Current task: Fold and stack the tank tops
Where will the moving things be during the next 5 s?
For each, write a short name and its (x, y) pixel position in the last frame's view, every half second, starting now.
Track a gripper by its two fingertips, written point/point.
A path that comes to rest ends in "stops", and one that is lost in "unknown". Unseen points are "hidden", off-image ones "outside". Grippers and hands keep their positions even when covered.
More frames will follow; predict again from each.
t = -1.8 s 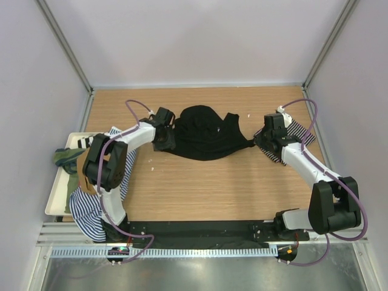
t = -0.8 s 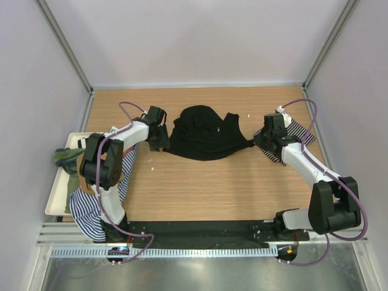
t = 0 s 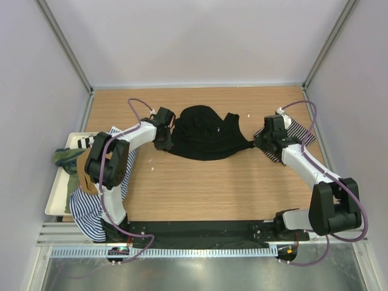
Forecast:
black tank top: (206, 136) (206, 130) (213, 122) (222, 141) (208, 173) (205, 167) (203, 160) (201, 152) (202, 150) (199, 149) (198, 149)
folded black-and-white striped top: (285, 138) (285, 138) (285, 138) hidden (285, 138) (285, 138) (285, 138) (285, 138) (290, 131) (293, 127) (295, 126)
robot's left gripper: (165, 150)/(169, 150) (166, 147)/(166, 147) (142, 83)/(142, 82) (102, 111)/(103, 111) (146, 127)/(146, 127) (138, 99)/(151, 89) (140, 127)/(153, 119) (148, 150)/(161, 142) (156, 151)/(167, 143) (150, 148)/(161, 139) (146, 150)/(158, 141)
robot's right gripper: (257, 143)/(257, 143) (256, 136)/(256, 136) (262, 85)/(262, 85) (295, 101)/(295, 101) (254, 116)/(254, 116) (238, 93)/(251, 99) (266, 131)/(276, 138) (265, 155)/(271, 161) (280, 145)/(284, 153) (277, 138)/(282, 146) (275, 133)/(282, 142)

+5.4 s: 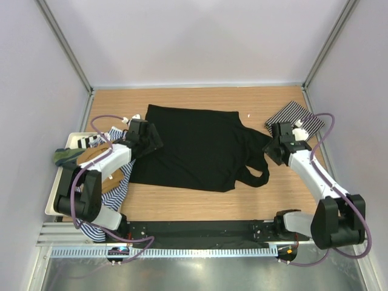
robot's left gripper: (148, 150)/(161, 143) (151, 151)/(165, 145) (153, 156)/(168, 150) (152, 157)/(167, 151) (152, 157)/(167, 151) (151, 156)/(166, 151) (151, 157)/(166, 151) (151, 157)/(166, 151) (148, 158)/(163, 152) (144, 154)/(160, 147) (139, 161)/(155, 154)
robot's right gripper: (268, 152)/(274, 158) (263, 177)/(269, 181) (272, 181)/(276, 184) (286, 172)/(293, 179) (283, 162)/(290, 169) (273, 165)/(277, 168) (278, 166)/(278, 166) (281, 173)/(281, 174) (279, 172)/(285, 178) (253, 147)/(264, 152) (248, 140)/(257, 144)

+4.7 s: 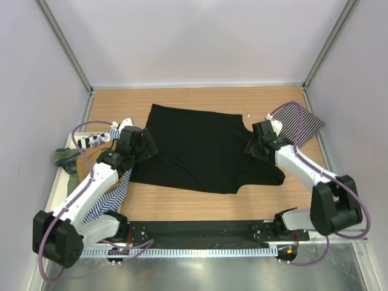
black tank top: (201, 151) (201, 151) (205, 147) (207, 144) (208, 143) (208, 143) (208, 143) (208, 144) (209, 144) (209, 143) (208, 138)
robot's left gripper: (141, 155)/(156, 147) (137, 166)/(154, 158) (137, 167)/(154, 159) (141, 168)/(157, 161) (140, 174)/(155, 166) (140, 180)/(153, 171) (142, 180)/(152, 173) (144, 181)/(151, 177) (148, 181)/(149, 180) (146, 176)/(146, 176) (143, 165)/(143, 165)
robot's right gripper: (250, 151)/(261, 155) (245, 133)/(253, 136) (250, 124)/(256, 127) (248, 120)/(257, 123) (242, 145)/(252, 147) (245, 174)/(253, 177) (248, 177)/(248, 177) (251, 179)/(251, 179) (251, 179)/(251, 179) (251, 174)/(251, 174) (246, 155)/(246, 155)

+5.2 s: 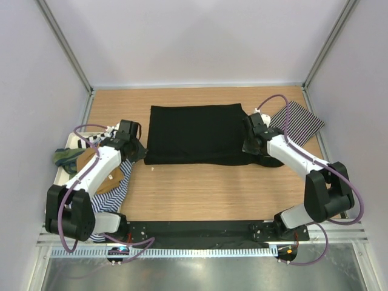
black tank top: (208, 135) (208, 134) (208, 133) (208, 133) (208, 133) (208, 133) (208, 132) (208, 135) (207, 139) (208, 155) (210, 160)
robot's left gripper: (144, 156)/(144, 156) (147, 148)/(147, 148) (148, 140)/(148, 140) (144, 136)/(152, 130) (145, 154)/(152, 148) (150, 158)/(158, 153) (151, 161)/(157, 157) (150, 158)/(155, 154) (150, 161)/(150, 161) (148, 178)/(148, 178) (147, 180)/(148, 179)
robot's right gripper: (248, 150)/(248, 150) (249, 141)/(249, 141) (248, 138)/(248, 138) (245, 131)/(255, 135) (251, 146)/(260, 150) (248, 156)/(256, 160) (249, 153)/(256, 156) (253, 153)/(253, 153) (254, 160)/(254, 160) (259, 180)/(259, 180) (259, 182)/(260, 182)

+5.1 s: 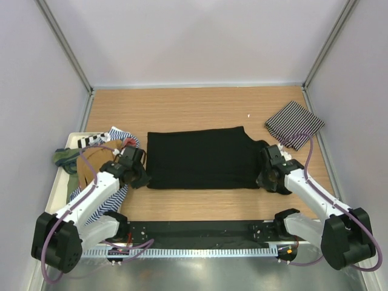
black tank top: (210, 160) (211, 165) (211, 165) (211, 165) (211, 165) (211, 165) (211, 165) (211, 165) (213, 167) (214, 169) (216, 172)
robot's left gripper: (148, 182)/(148, 182) (142, 191)/(149, 186) (137, 174)/(153, 164) (153, 142)/(165, 137) (148, 138)/(160, 134) (144, 137)/(157, 132) (144, 138)/(154, 134) (150, 136)/(151, 136) (149, 133)/(149, 133) (146, 141)/(146, 141) (146, 151)/(147, 151)
robot's right gripper: (260, 185)/(260, 185) (259, 185)/(267, 189) (253, 162)/(264, 167) (241, 136)/(248, 139) (242, 129)/(249, 131) (243, 131)/(243, 131) (243, 131)/(243, 131) (243, 131)/(243, 131) (243, 127)/(243, 127) (248, 137)/(248, 137) (250, 150)/(250, 150)

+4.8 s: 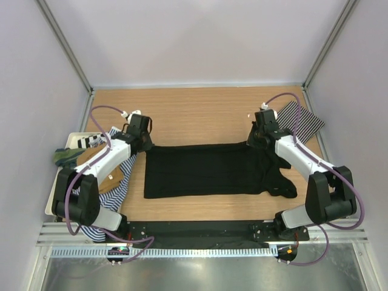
black tank top: (215, 170) (216, 173) (217, 175) (217, 176) (217, 176) (217, 173) (215, 164) (212, 160) (210, 161) stops
robot's left gripper: (148, 146)/(148, 146) (145, 154)/(146, 154) (145, 169)/(146, 168) (145, 174)/(152, 171) (140, 169)/(150, 165) (145, 172)/(156, 168) (162, 174)/(169, 171) (191, 200)/(193, 200) (185, 214)/(199, 212) (172, 208)/(190, 204) (162, 170)/(175, 164)
robot's right gripper: (249, 143)/(249, 143) (251, 154)/(251, 154) (252, 168)/(252, 168) (250, 166)/(260, 171) (262, 166)/(273, 174) (263, 174)/(269, 178) (245, 140)/(247, 141) (219, 112)/(223, 113) (210, 105)/(220, 108) (227, 114)/(235, 117) (229, 132)/(235, 134)

